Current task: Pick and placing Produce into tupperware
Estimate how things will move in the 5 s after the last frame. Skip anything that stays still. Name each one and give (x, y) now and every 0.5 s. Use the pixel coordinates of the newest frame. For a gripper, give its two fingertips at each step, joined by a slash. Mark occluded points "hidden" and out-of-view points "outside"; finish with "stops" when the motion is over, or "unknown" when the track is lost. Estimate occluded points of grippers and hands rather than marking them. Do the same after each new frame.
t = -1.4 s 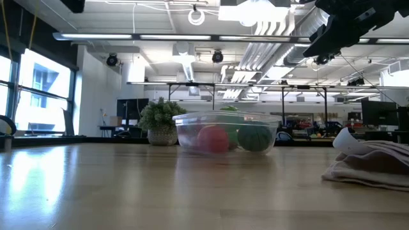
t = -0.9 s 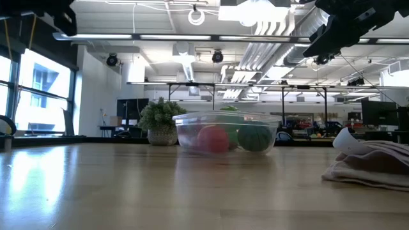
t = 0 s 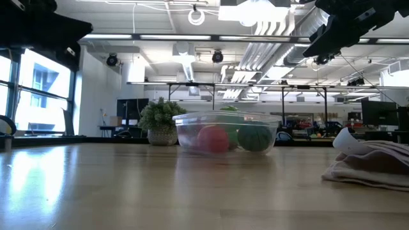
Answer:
robot's right gripper: (305, 55)/(305, 56) (302, 53)/(302, 53) (283, 13)/(283, 13) outside (319, 11)/(319, 11) (319, 61)/(319, 61) (320, 83)/(320, 83) stops

